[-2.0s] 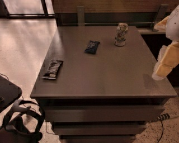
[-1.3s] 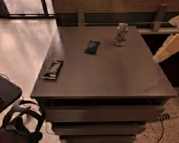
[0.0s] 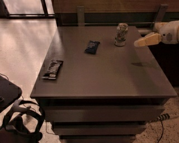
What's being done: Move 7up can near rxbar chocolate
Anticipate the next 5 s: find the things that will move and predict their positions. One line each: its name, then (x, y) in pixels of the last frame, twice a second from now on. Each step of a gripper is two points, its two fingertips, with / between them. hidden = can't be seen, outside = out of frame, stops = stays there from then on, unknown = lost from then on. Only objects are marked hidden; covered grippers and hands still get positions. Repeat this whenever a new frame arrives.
7up can: (121, 35) (121, 35) (121, 35) (121, 35) (121, 35) (121, 35) (121, 35) (120, 35) (119, 35) (118, 34) (118, 33)
robot gripper: (135, 44)/(156, 25) (135, 43)/(155, 25) (131, 41)/(150, 23) (127, 38)/(144, 22) (122, 37)/(137, 22) (117, 37)/(131, 23) (114, 36)/(125, 25) (114, 35)/(122, 26) (114, 34)/(119, 27) (113, 32)/(117, 26) (113, 30)/(116, 25)

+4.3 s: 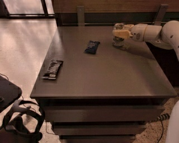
7up can: (119, 35) (118, 33) (115, 32) (110, 30) (103, 29) (88, 40) (79, 49) (74, 55) (71, 60) (70, 61) (69, 62)
robot gripper: (114, 33)/(117, 27) (113, 31)/(116, 25) (109, 29)/(113, 23) (104, 27)/(109, 21) (96, 26)/(102, 21) (80, 37)/(86, 31) (70, 46)/(77, 39) (65, 53)/(72, 45) (62, 59)/(68, 50) (60, 60)/(67, 51) (59, 61)/(66, 52)

